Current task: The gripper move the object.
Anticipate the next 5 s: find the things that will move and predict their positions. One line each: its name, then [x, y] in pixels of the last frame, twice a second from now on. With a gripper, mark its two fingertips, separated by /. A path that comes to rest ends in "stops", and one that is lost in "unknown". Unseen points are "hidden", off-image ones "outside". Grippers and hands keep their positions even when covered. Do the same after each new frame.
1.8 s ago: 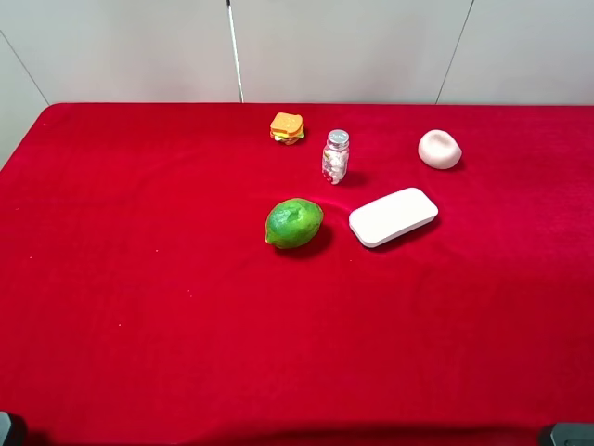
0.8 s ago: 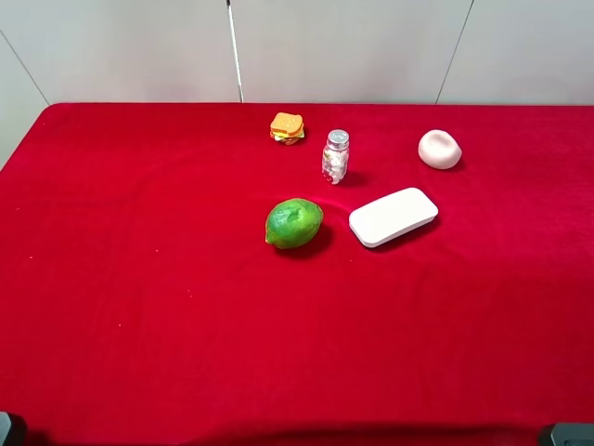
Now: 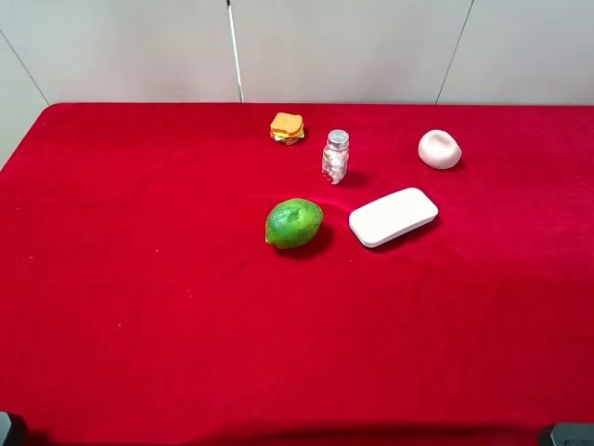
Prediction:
black robot gripper: outside outside outside outside [85, 88]/[87, 85] [155, 68]/[157, 65] [223, 79]/[225, 76] [260, 105]/[262, 103] [272, 118]/[274, 112] [284, 132]/[284, 119] [293, 144]/[293, 125]

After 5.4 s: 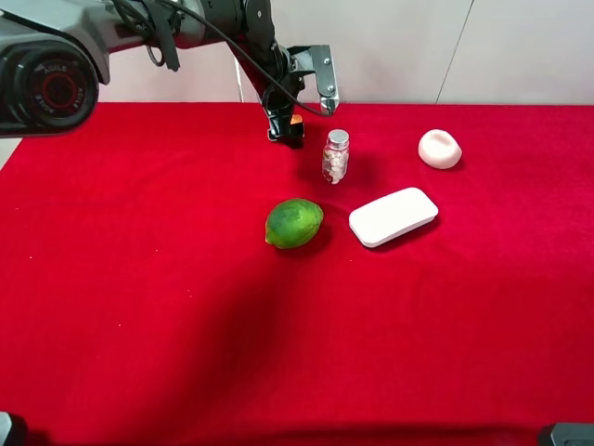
toy sandwich: [287, 128] [287, 128] [287, 128] [287, 128] [287, 128] [287, 129] [287, 130] [287, 132] [284, 121] [282, 111] [283, 101]
black robot gripper: [296, 147]/[295, 128] [302, 149]/[299, 130] [303, 157]/[301, 136] [301, 156]/[299, 135] [303, 156]/[301, 135] [300, 156]/[299, 134] [295, 156]/[296, 133] [289, 150]/[292, 131] [287, 139]/[290, 121] [284, 129]/[288, 111] [284, 118]/[288, 102]

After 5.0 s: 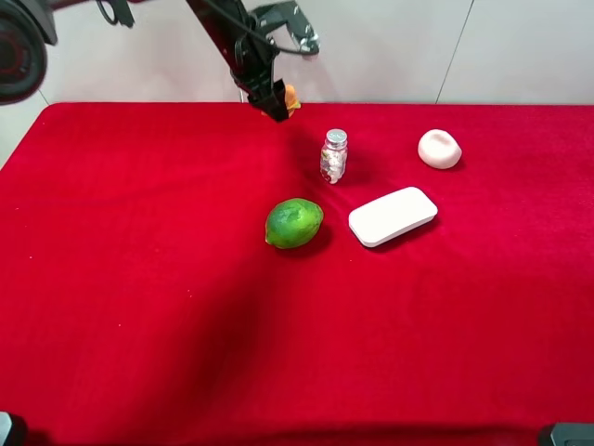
toy sandwich: [280, 101] [312, 95] [380, 147] [424, 190] [435, 221] [426, 245] [400, 274] [374, 300] [368, 310] stops
black robot gripper: [282, 119]/[286, 102] [312, 115]/[315, 98] [376, 169]/[382, 149] [417, 214]/[425, 191] [436, 250]/[439, 223] [433, 278]/[430, 245] [409, 308]/[403, 273] [382, 335]/[375, 297] [374, 345]/[368, 305] [372, 347]/[366, 306] [369, 348]/[364, 303]

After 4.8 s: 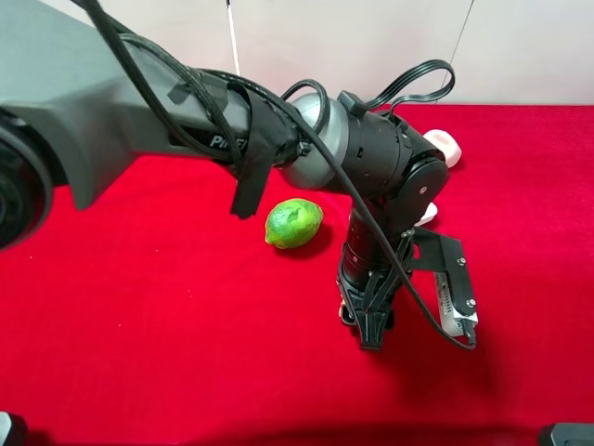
black robot gripper: [370, 348]/[365, 307] [367, 348]/[364, 298] [369, 311]/[370, 264] [354, 252]/[359, 210] [317, 192]/[323, 156] [197, 147]/[191, 121] [44, 273]/[43, 265] [14, 346]/[16, 339] [7, 343]/[9, 338] outside outside

